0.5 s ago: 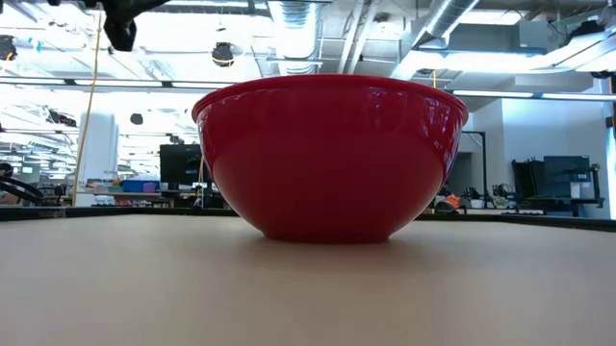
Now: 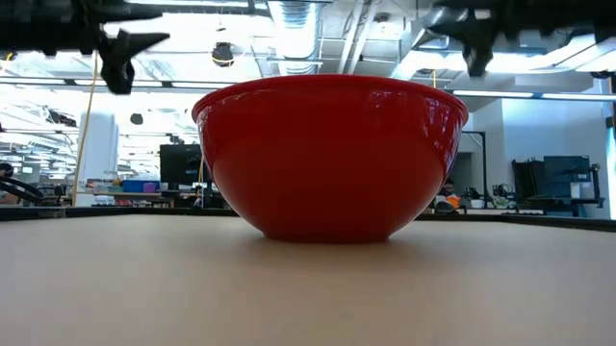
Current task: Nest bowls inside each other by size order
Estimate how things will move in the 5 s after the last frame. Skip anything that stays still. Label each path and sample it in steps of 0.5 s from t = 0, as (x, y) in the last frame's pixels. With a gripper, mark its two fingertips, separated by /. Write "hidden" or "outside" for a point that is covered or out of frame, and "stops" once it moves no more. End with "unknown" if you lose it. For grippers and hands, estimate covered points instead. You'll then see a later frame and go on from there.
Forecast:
robot's left gripper: (168, 34)/(163, 18) (160, 73)/(159, 69) (158, 96)/(158, 95) stops
robot's right gripper: (430, 15)/(424, 35) (465, 60)/(463, 64) (499, 96)/(499, 96) (501, 104)/(499, 105) (503, 125)/(502, 126) stops

